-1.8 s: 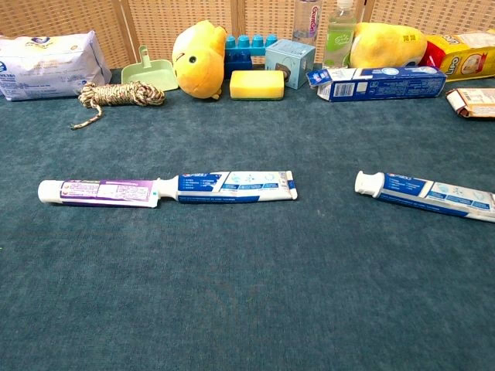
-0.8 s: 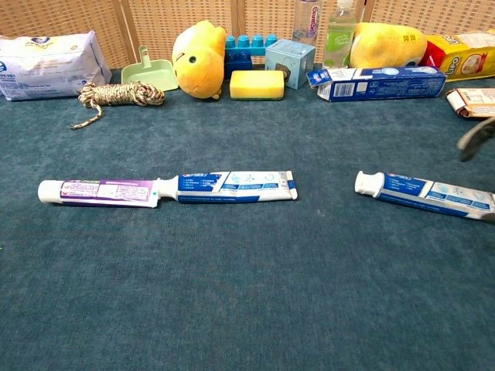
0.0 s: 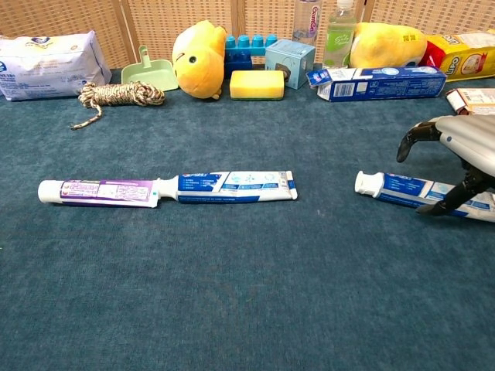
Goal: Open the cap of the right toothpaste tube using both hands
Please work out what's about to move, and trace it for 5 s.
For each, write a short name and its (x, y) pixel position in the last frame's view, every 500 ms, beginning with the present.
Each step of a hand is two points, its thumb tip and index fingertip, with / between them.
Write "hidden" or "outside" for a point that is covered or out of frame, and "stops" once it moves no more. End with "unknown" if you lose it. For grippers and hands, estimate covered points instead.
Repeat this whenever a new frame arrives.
blue and white toothpaste tube: (428, 196) (434, 190) (439, 184) (439, 182) (439, 182) (439, 182) (439, 182) (435, 175) (432, 167) (430, 158) (418, 170)
right robot hand: (417, 209)/(400, 161) (437, 202)/(419, 154) (445, 195)/(426, 149) (438, 185)/(419, 151) (449, 189)/(429, 157) (456, 196)/(435, 163) (454, 197)/(436, 167) (447, 188)/(436, 161) (441, 176)/(437, 151) (441, 165)/(439, 138) (426, 179)/(422, 148)

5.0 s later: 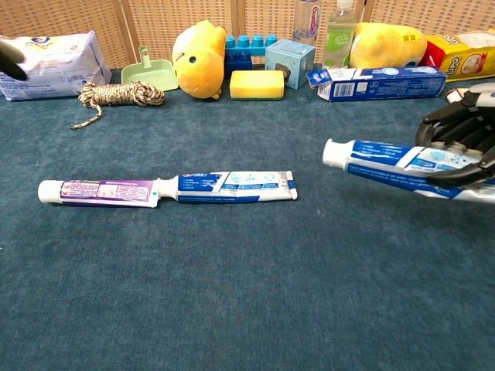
blue and white toothpaste tube: (418, 170) (367, 187) (318, 196) (297, 196) (299, 193) (305, 191) (309, 185) (310, 174) (311, 169) (318, 149) (322, 134)
left robot hand: (0, 116)/(25, 78) (78, 150)/(117, 110) (149, 179)/(192, 143) (184, 193)/(221, 162) (195, 193)/(223, 162) (203, 189)/(224, 160) (206, 185)/(222, 159) (207, 179)/(218, 155) (198, 173)/(203, 156) (193, 172)/(192, 164) (188, 172)/(191, 165)
right robot hand: (426, 179)/(422, 148) (373, 196)/(368, 160) (323, 205)/(320, 169) (302, 203)/(301, 169) (304, 200)/(303, 165) (309, 197)/(308, 162) (314, 190)/(316, 157) (316, 179)/(321, 148) (317, 172)/(327, 142) (321, 150)/(334, 122) (323, 132)/(336, 107)

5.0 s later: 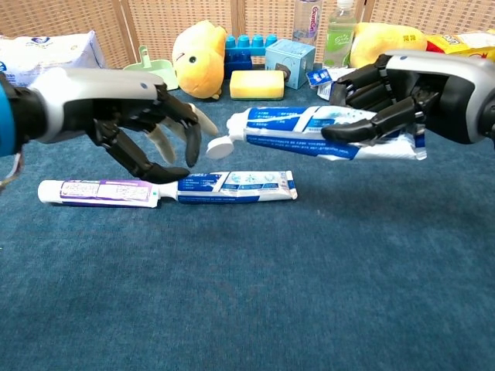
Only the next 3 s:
blue and white toothpaste tube: (322, 134) (357, 136) (402, 142) (420, 172) (420, 177) stops
left robot hand: (188, 172)/(191, 165) (56, 124)/(69, 110) outside outside outside outside outside
right robot hand: (323, 132)/(336, 107) (355, 136)/(368, 112) (402, 142)/(413, 119) (433, 140)/(429, 127) (479, 120)/(462, 93) outside outside

